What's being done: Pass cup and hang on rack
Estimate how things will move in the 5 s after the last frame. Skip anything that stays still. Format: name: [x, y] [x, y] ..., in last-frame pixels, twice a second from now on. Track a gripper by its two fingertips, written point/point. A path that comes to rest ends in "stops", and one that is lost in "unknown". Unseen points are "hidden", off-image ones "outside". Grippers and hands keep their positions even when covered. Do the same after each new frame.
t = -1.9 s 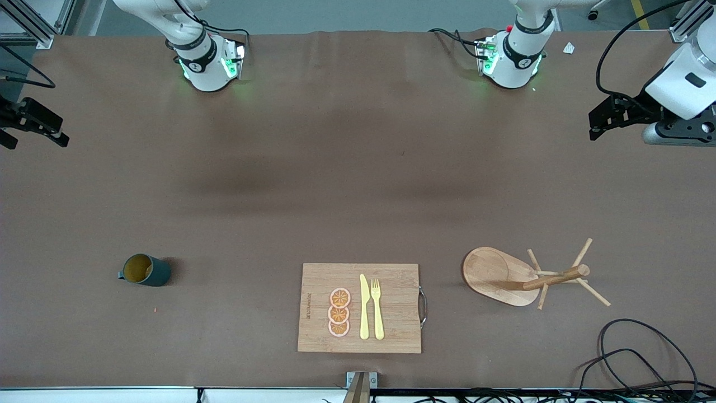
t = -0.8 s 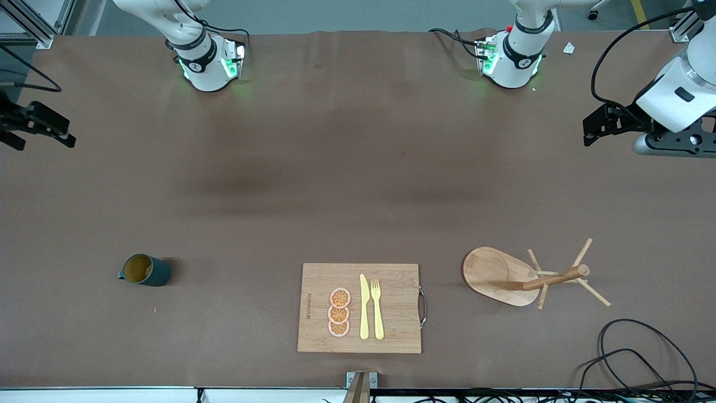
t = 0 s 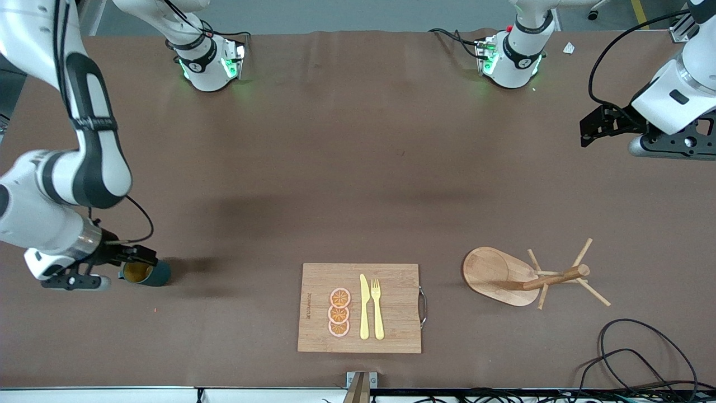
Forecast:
dark teal mug: [145, 270] [145, 270] [145, 271] [160, 269] [220, 253] [301, 239] [379, 224] [406, 221] [410, 226] stops
robot's left gripper: [584, 143]/[632, 146] [583, 143]/[631, 147] [583, 144]/[631, 147] [577, 149]/[623, 153] [554, 150]/[601, 156] [551, 149]/[598, 156] [549, 149]/[596, 157] [554, 152]/[601, 159] [555, 152]/[601, 160] [549, 145]/[596, 152] [463, 121]/[507, 117]
robot's right gripper: [119, 261]/[152, 262] [139, 270]/[169, 271] [150, 272]/[159, 272] [156, 270]/[158, 270] [204, 259]/[206, 260] [309, 236]/[311, 237] [394, 222]/[396, 223] [409, 217]/[413, 219] [402, 216]/[415, 225] [358, 230]/[382, 249] [242, 251]/[275, 267]

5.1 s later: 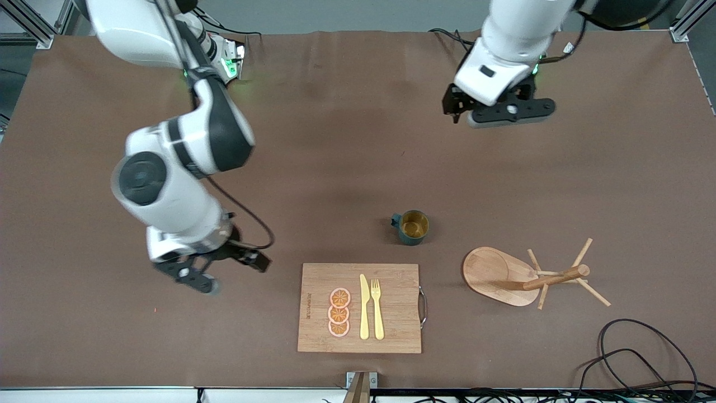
dark teal mug: [412, 227] [412, 227] [412, 227] [412, 227] [412, 227] [412, 227] [414, 227] [414, 231] [424, 239] [438, 237] [456, 229]
robot's left gripper: [456, 120]/[500, 115] [408, 121]/[445, 103] [369, 164]/[402, 148] [362, 198]/[388, 179] [375, 214]/[393, 194] [386, 223]/[401, 205] [394, 226]/[404, 212] [400, 226]/[405, 221] [407, 233]/[412, 227] [418, 223]/[422, 216] [448, 220]/[450, 212]
robot's right gripper: [226, 253]/[260, 268] [116, 260]/[155, 267] [54, 217]/[94, 221] [34, 178]/[78, 182] [12, 156]/[59, 161] [5, 155]/[54, 160] outside/[47, 156] outside/[20, 158] outside/[21, 160] outside/[42, 159] outside/[47, 158]

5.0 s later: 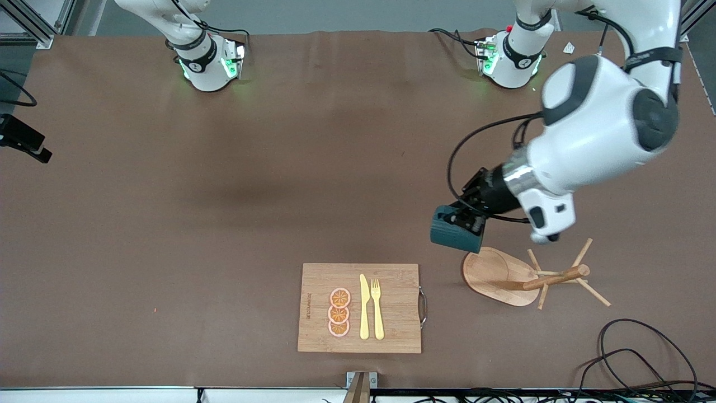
dark teal mug: [456, 229] [499, 256] [513, 269] [522, 274] [533, 278] stops
robot's left gripper: [448, 220]/[450, 212] [501, 252]/[499, 242] [519, 272]/[517, 262] [540, 279]/[537, 269] [544, 280]/[541, 271] [544, 281]/[541, 272] [546, 279]/[543, 270] [547, 285]/[542, 263] [558, 262]/[553, 219] [523, 168]/[553, 145] [555, 173]/[600, 168]

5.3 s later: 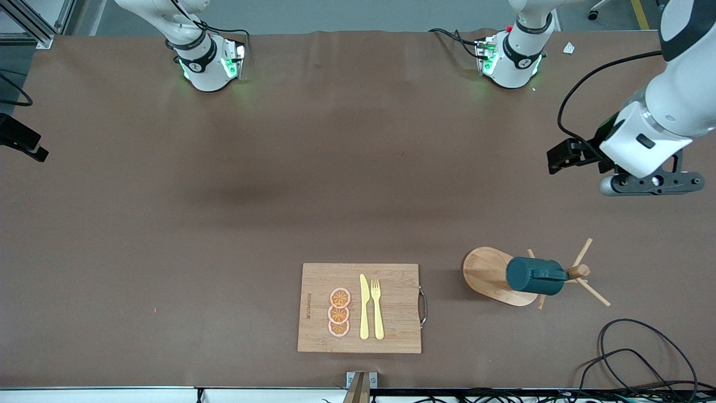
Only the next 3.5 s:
robot's left gripper: [552, 169]/[598, 168] [545, 141]/[595, 147] [571, 126]/[623, 131] [593, 124]/[644, 125] [604, 126]/[654, 126] [614, 135]/[664, 137] [617, 140]/[668, 141] [619, 131]/[669, 132]

